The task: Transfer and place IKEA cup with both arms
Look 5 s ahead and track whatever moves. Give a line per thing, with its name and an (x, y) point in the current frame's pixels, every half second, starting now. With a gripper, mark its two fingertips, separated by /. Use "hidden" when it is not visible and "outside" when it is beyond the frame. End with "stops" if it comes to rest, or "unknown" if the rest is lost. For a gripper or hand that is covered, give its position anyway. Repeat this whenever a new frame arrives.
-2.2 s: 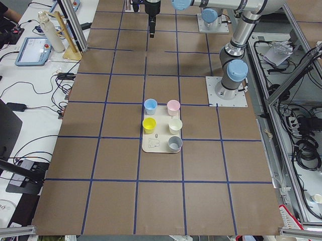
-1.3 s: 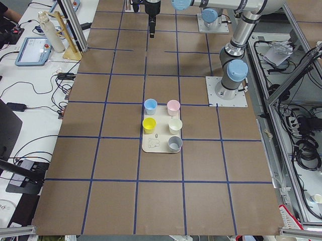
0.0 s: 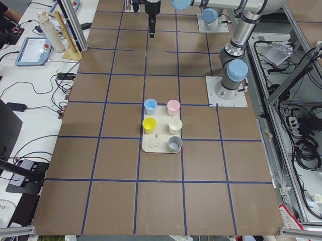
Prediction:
robot's left gripper: (152, 37)/(152, 27) (152, 37)/(152, 27) (151, 37)/(151, 27) (152, 36)/(152, 26) (154, 39)/(155, 27) (158, 41)/(157, 25) (156, 34)/(152, 18) (155, 21)/(150, 6) (154, 15)/(149, 0) (157, 11)/outside (156, 7)/outside
robot's right gripper: outside outside outside outside outside outside/(152, 1) outside stops

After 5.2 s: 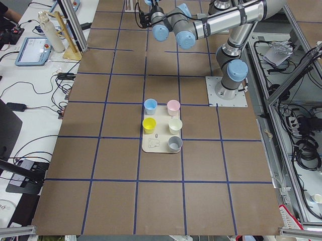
light blue cup: (151, 1) (151, 1) (151, 1) (151, 0) (152, 0) (154, 14) (157, 40) (157, 66) (153, 93) (150, 123) (149, 129)
robot's left gripper: (156, 6)/outside (155, 5)/outside (154, 1)/(154, 0) (155, 0)/outside outside (158, 7)/(158, 6) (162, 36)/(162, 35) (160, 67)/(160, 66) (153, 99)/(153, 98) (150, 134)/(150, 133) (146, 146)/(146, 145)
robot's right gripper: outside outside outside outside/(155, 0) outside outside outside outside outside stops

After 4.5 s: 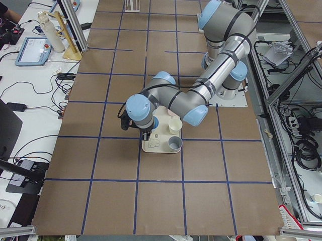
light blue cup: (150, 123) (149, 129) (148, 135) (146, 140) stops
robot's left gripper: (150, 132)/(150, 131) (147, 145)/(147, 144) (145, 146)/(145, 145) (147, 147)/(147, 146) (147, 147)/(147, 147) (146, 148)/(147, 148) (147, 148)/(147, 148) (147, 148)/(147, 148) (146, 151)/(147, 146) (143, 152)/(147, 136) (128, 115)/(134, 100)

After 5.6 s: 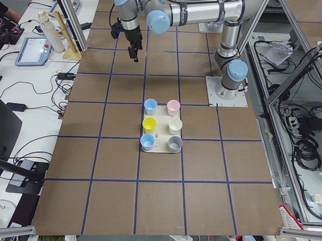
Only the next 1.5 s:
robot's left gripper: (137, 62)/(140, 51) (146, 42)/(148, 32) (149, 36)/(151, 26) (150, 37)/(151, 27)

